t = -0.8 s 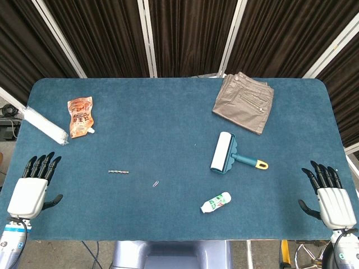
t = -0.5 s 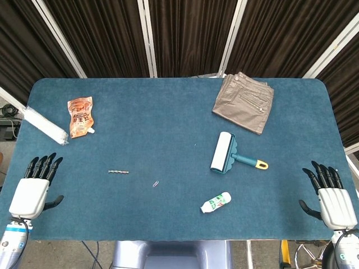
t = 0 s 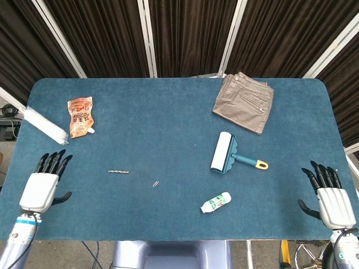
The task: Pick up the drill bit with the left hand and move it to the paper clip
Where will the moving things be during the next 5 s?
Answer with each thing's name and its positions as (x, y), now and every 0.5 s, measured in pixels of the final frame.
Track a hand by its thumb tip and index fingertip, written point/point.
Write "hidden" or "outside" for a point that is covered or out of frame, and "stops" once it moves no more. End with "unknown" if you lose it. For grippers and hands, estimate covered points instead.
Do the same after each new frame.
silver drill bit: (118, 172) (118, 172) (118, 172) (118, 172) (118, 172) hidden hidden (122, 168) (127, 167) (140, 172) (148, 180)
left robot hand: (71, 193)/(72, 155) (97, 184)/(99, 162) (119, 176)/(121, 167) (123, 174)/(125, 167) (125, 173)/(126, 169) (126, 174)/(127, 170) (128, 173)/(128, 170) (129, 172)/(130, 169) (135, 172)/(135, 168) (144, 176)/(145, 173) (150, 182)/(150, 179)

